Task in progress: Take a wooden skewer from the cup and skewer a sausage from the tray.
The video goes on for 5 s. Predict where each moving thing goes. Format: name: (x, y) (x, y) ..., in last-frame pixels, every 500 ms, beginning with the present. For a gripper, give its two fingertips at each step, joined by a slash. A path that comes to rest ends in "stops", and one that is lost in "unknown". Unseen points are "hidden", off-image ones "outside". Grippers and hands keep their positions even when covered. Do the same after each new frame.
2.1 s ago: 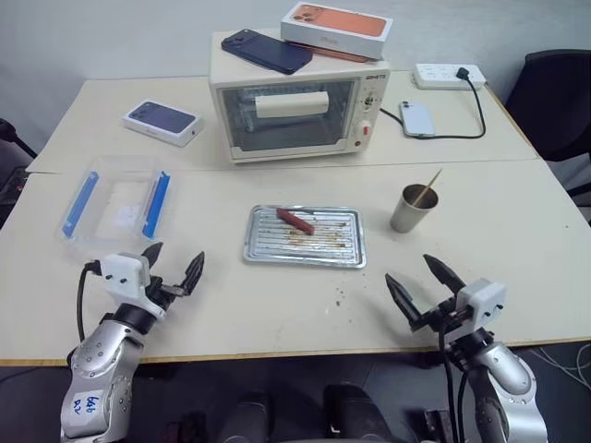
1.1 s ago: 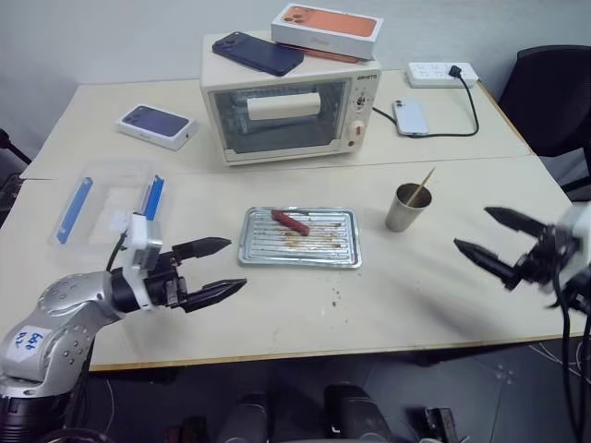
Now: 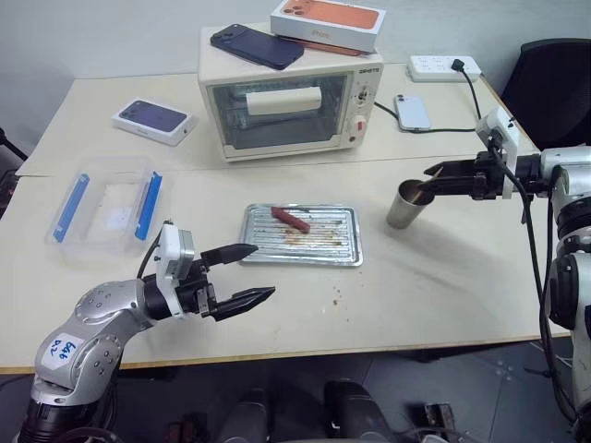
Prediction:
wooden skewer: (419, 196) (433, 175) (432, 162) (368, 192) (317, 215) (298, 216) (227, 232) (187, 236) (195, 236) (201, 239) (213, 252)
red sausage: (295, 221) (295, 221) (295, 221) (295, 221) (295, 221) (295, 221) (295, 221) (295, 221) (292, 220) (292, 223) (308, 241)
left gripper: (259, 247)/(275, 289) (255, 246)/(272, 287) (257, 241)/(274, 279) (283, 223)/(296, 252) (304, 210)/(313, 229) (289, 221)/(293, 226) (216, 240)/(219, 243) (181, 245)/(185, 247) (190, 244)/(193, 247) (196, 246)/(199, 250) (204, 257)/(207, 262)
right gripper: (416, 187)/(423, 173) (438, 158)/(441, 150) (446, 134)/(448, 131) (384, 165)/(385, 161) (333, 189)/(335, 184) (344, 205)/(347, 194) (384, 269)/(392, 235) (325, 239)/(344, 207) (296, 228)/(312, 208) (288, 231)/(299, 218) (308, 248)/(313, 236)

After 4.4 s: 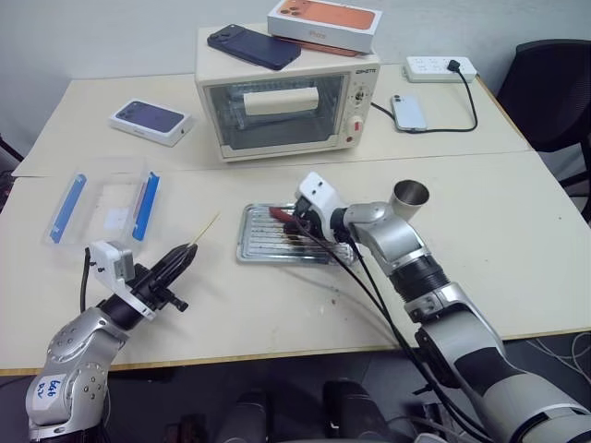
wooden skewer: (199, 236) (211, 250) (223, 263) (248, 272) (263, 272) (265, 274) (262, 276) (262, 276) (268, 275) stops
red sausage: (289, 220) (305, 238) (321, 256) (329, 267) (322, 266) (323, 266) (326, 268) stops
left gripper: (194, 244)/(198, 247) (202, 255)/(206, 259) (211, 266)/(214, 271) (229, 273)/(232, 280) (244, 272)/(247, 280) (246, 274)/(249, 282) (243, 274)/(246, 282) (244, 274)/(246, 282) (249, 274)/(250, 282) stops
right gripper: (284, 227)/(296, 214) (304, 245)/(310, 232) (324, 262)/(324, 250) (334, 274)/(331, 261) (328, 273)/(325, 259) (329, 274)/(326, 260) (332, 276)/(329, 262) stops

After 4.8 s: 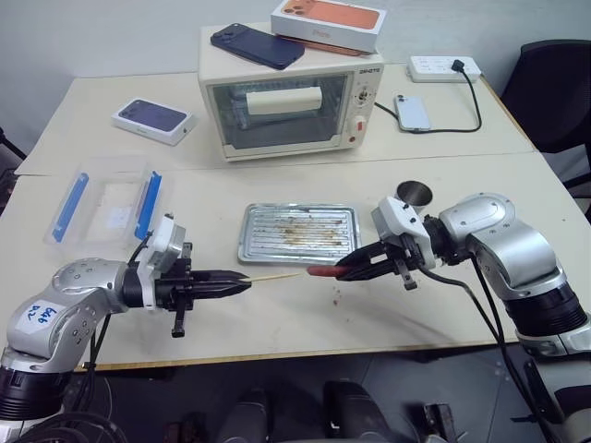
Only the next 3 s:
wooden skewer: (269, 278) (273, 276) (278, 274) (284, 268) (240, 247) (196, 226) (130, 194)
red sausage: (331, 270) (326, 269) (321, 268) (316, 265) (269, 233) (222, 200) (148, 163)
left gripper: (249, 277)/(251, 284) (255, 275)/(257, 282) (260, 274)/(262, 280) (266, 268)/(269, 274) (226, 252)/(229, 257) (186, 236)/(190, 239) (126, 211)/(130, 214)
right gripper: (336, 279)/(333, 266) (331, 277)/(329, 264) (326, 275)/(324, 263) (321, 271)/(319, 259) (337, 269)/(339, 242) (352, 266)/(359, 225) (355, 272)/(370, 223)

